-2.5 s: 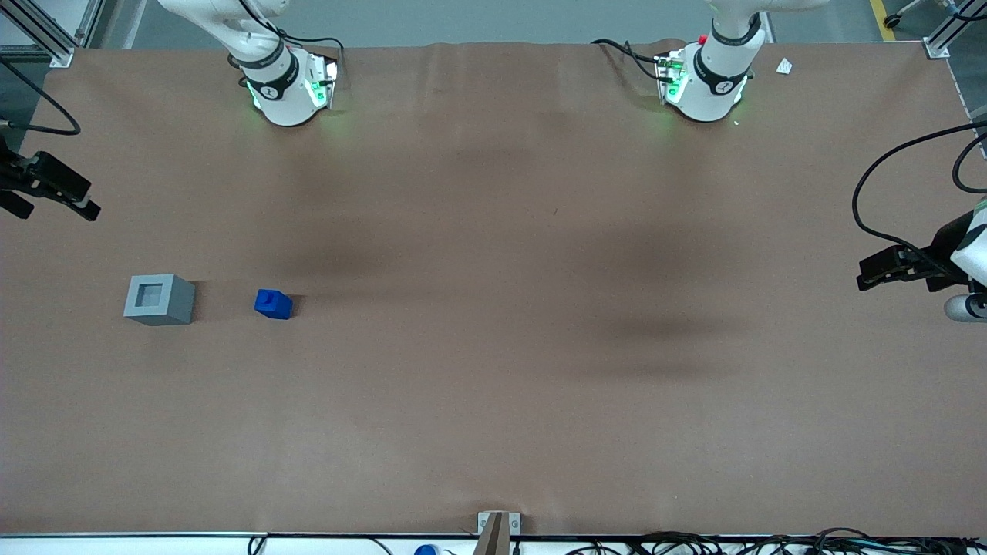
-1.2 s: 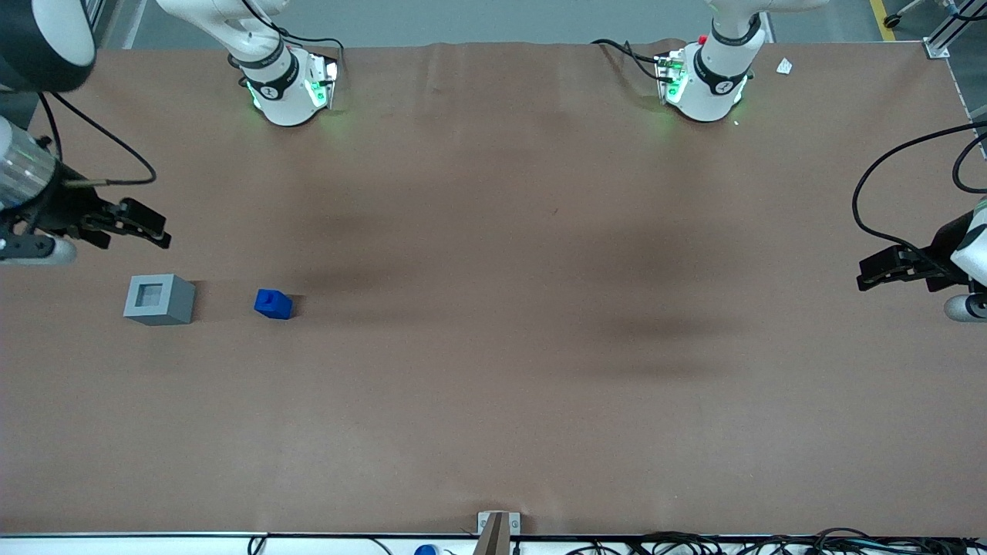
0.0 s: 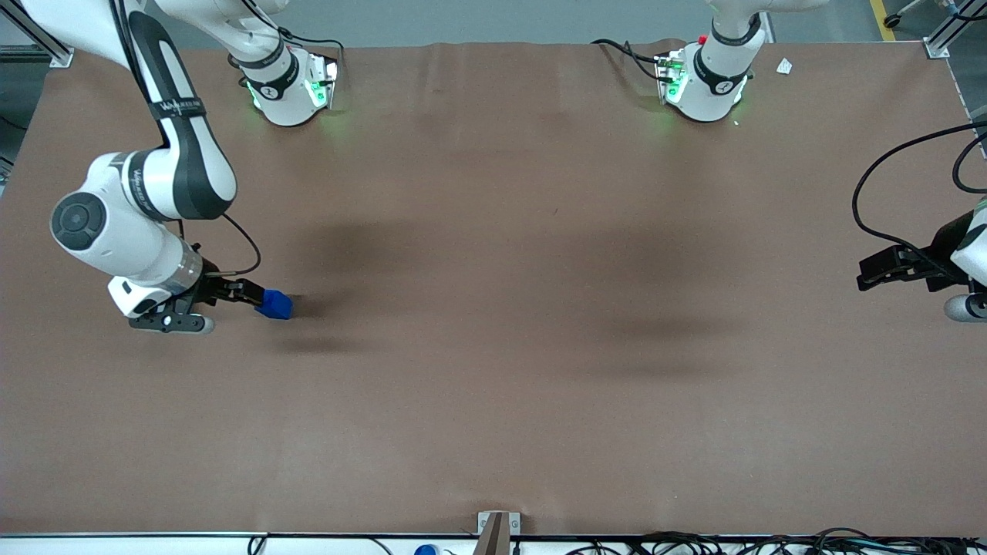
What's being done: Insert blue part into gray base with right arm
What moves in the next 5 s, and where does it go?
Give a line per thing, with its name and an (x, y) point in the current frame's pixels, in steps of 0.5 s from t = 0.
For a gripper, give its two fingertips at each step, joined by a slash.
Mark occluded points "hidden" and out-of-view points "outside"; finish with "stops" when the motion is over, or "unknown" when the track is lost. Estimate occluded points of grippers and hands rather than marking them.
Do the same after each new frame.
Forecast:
blue block part: (273, 304) (273, 304) (273, 304) (274, 304) (273, 303) (259, 301) (208, 301) (158, 292) (123, 287) (119, 290) (130, 293)
gripper: (217, 302)/(261, 303) (238, 307)/(278, 309) (255, 305)/(293, 307) (256, 305)/(292, 307) (262, 306)/(283, 307) (249, 304)/(271, 305) (186, 302)/(209, 303) (132, 290)/(156, 290) (107, 290)/(131, 290) (100, 293)/(124, 292) (113, 293)/(136, 293)

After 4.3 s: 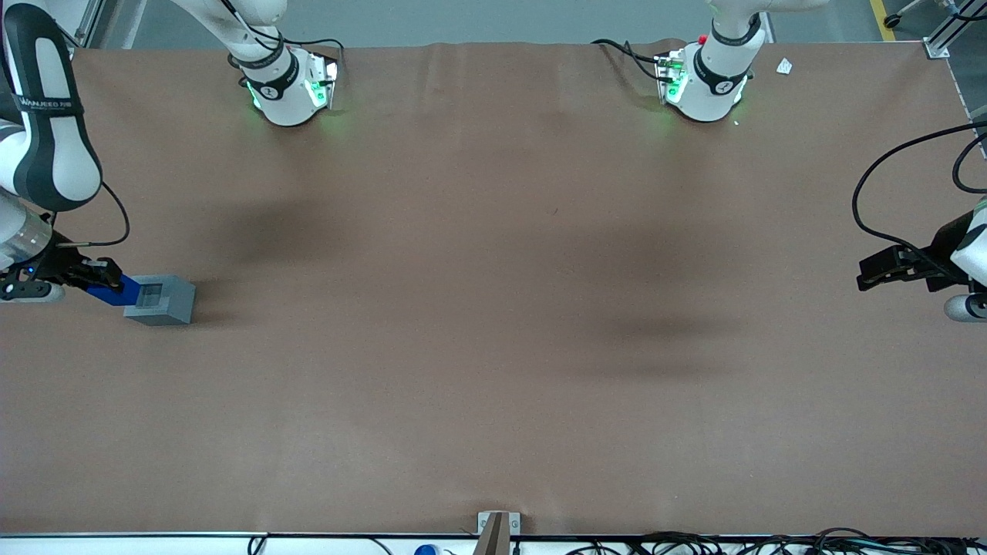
blue block part: (114, 288) (127, 293) (135, 292) stops
gripper: (97, 291)/(122, 290) (111, 294)/(134, 293) (117, 294)/(140, 294) stops

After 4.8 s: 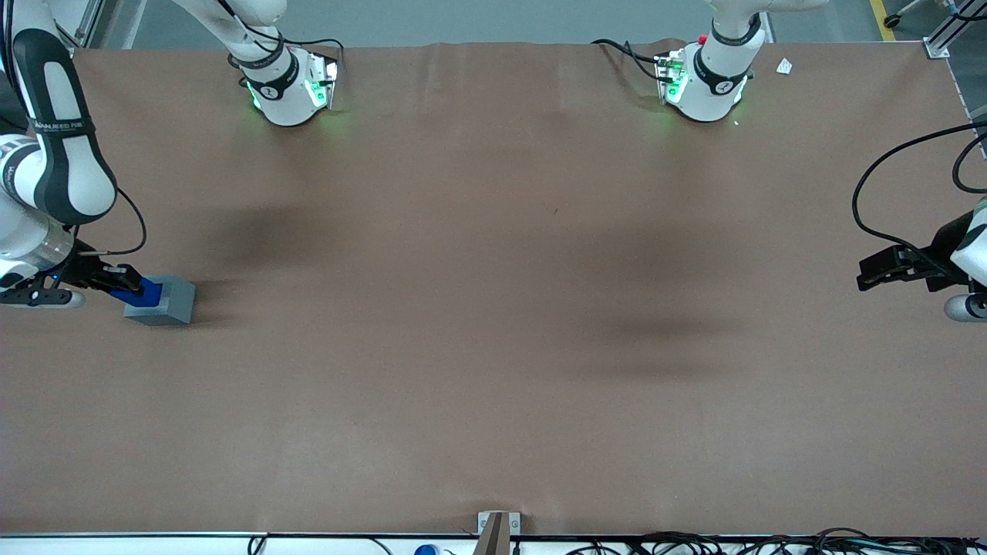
gripper: (120, 293)/(142, 293) (120, 293)/(142, 293) (119, 295)/(142, 295) (119, 295)/(141, 295) (119, 297)/(141, 297) (119, 297)/(141, 296) (120, 293)/(142, 293) (129, 292)/(151, 292) (124, 293)/(152, 292) (90, 293)/(135, 290) (101, 271)/(149, 268)

